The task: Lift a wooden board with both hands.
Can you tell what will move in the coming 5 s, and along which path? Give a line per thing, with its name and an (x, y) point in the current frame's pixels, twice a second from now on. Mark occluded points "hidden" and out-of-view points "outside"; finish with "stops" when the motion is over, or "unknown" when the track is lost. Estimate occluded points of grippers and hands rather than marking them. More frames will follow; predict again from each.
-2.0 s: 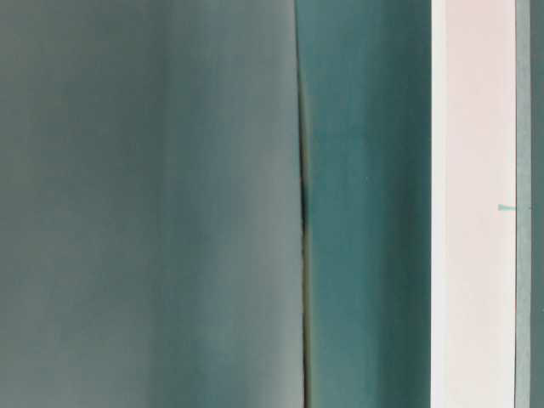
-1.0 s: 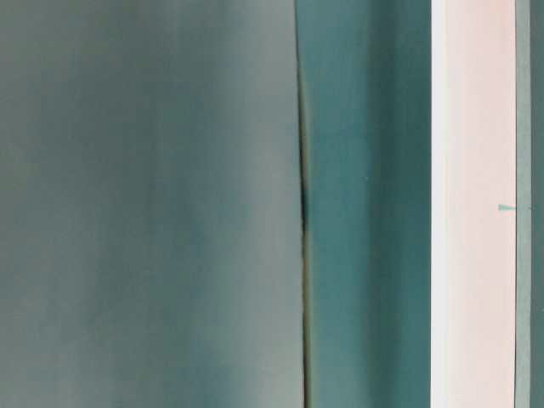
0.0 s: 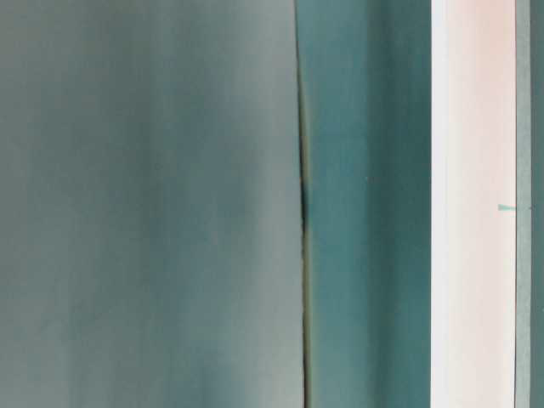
white wooden board: (473, 205) (473, 205) (473, 205) (473, 205) (473, 205) (473, 205) (473, 205) (471, 204) (470, 203) (418, 202) (307, 205)

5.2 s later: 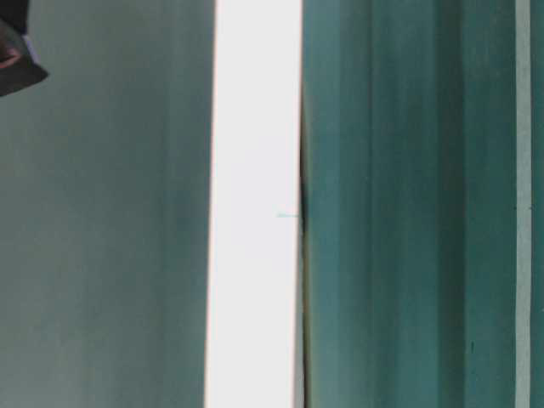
white wooden board: (254, 207) (162, 211) (61, 209) hidden hidden hidden hidden (53, 204) (196, 200) (317, 199) (392, 203)

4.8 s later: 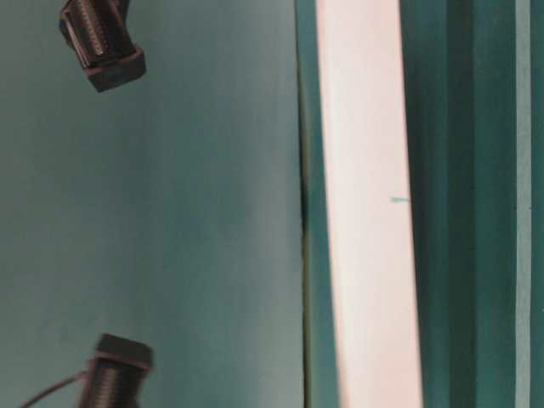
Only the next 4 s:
white wooden board: (369, 201) (425, 206) (457, 205) (469, 205) stops

